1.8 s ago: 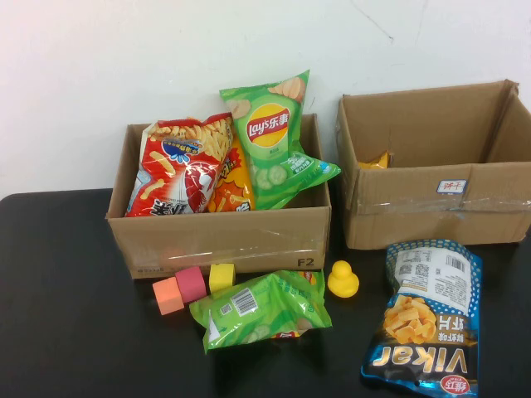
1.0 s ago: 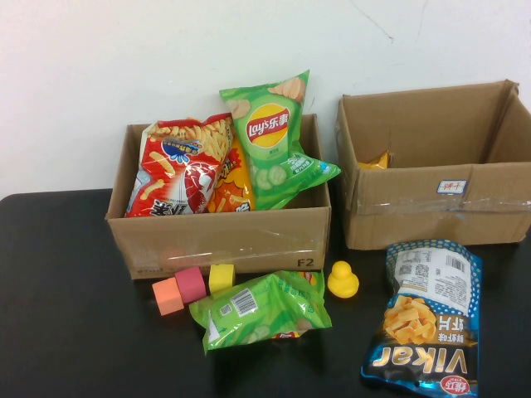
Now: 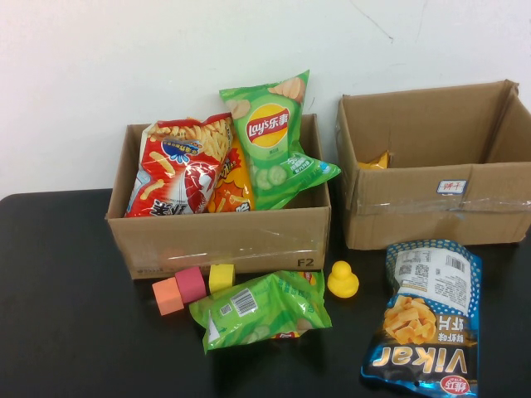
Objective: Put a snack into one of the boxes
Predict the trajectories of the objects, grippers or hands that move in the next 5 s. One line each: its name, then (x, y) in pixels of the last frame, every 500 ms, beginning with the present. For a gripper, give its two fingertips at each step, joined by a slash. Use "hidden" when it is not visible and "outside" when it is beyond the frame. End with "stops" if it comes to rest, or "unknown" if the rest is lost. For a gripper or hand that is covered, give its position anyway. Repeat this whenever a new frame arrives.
green chip bag with barcode: (261, 308) (261, 308) (261, 308) (261, 308) (261, 308) (261, 308) (261, 308) (259, 313) (263, 310) (312, 204) (295, 73)
robot's left gripper: outside outside outside outside (43, 351)/(43, 351) (173, 301)/(173, 301) (229, 334)/(238, 346) (227, 318)/(252, 361) (241, 322)/(245, 328) (279, 237)/(285, 242) (270, 65)/(276, 72)

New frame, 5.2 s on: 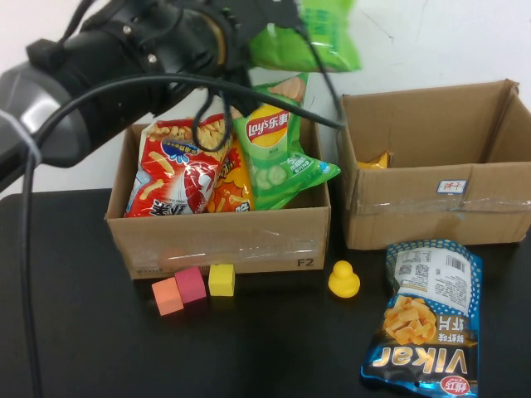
green chip bag with barcode: (284, 29) (248, 76) (228, 97) (217, 97) stops
blue Vikar snack bag: (427, 318) (427, 318) (427, 318) (427, 318) (427, 318) (427, 318) (427, 318) (427, 318) (425, 316) (430, 335) (396, 310)
red shrimp snack bag: (178, 170) (176, 171) (169, 172) (163, 167) stops
robot's left gripper: (238, 52)/(244, 59) (221, 103)/(226, 108) (168, 115)/(201, 145) (150, 110)/(187, 133) (167, 119)/(206, 140) (253, 153)/(254, 154) (249, 331)/(249, 332) outside outside outside outside
robot's right gripper: outside outside outside outside outside outside (472, 289)/(523, 298) (396, 271)/(439, 277) (404, 286)/(418, 288) (418, 315)/(422, 315) (382, 268)/(384, 268)

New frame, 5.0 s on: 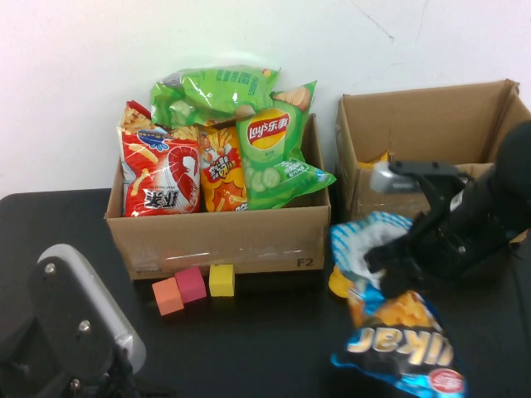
green chip bag with barcode: (214, 97) (214, 97) (207, 101) (207, 110) stops
blue Vikar snack bag: (392, 307) (296, 129) (227, 133) (224, 155) (225, 157) stops
green Lay's chip bag: (276, 150) (276, 150) (277, 149) (284, 155) stops
robot's left gripper: outside outside outside outside outside outside outside (146, 377)/(146, 377) (113, 276)/(113, 276) (31, 250)/(31, 250) (35, 326)/(35, 326)
robot's right gripper: (376, 263)/(378, 263) (305, 68)/(307, 68) (237, 92)/(239, 92) (217, 118)/(249, 116) (217, 109)/(251, 106) (219, 102)/(253, 98) (217, 84)/(252, 80) (233, 58)/(239, 56) outside outside outside

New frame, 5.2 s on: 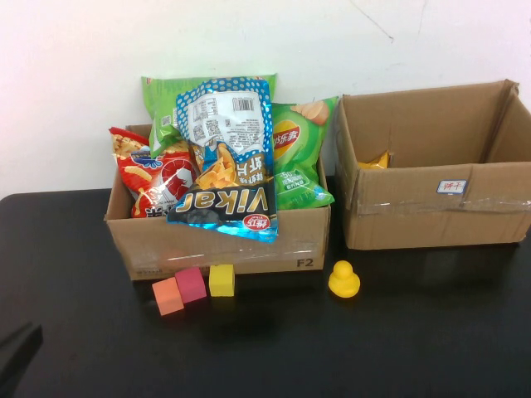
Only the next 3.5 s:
robot's left gripper: (40, 335)/(40, 335) (42, 337)/(42, 337) outside outside outside outside outside outside

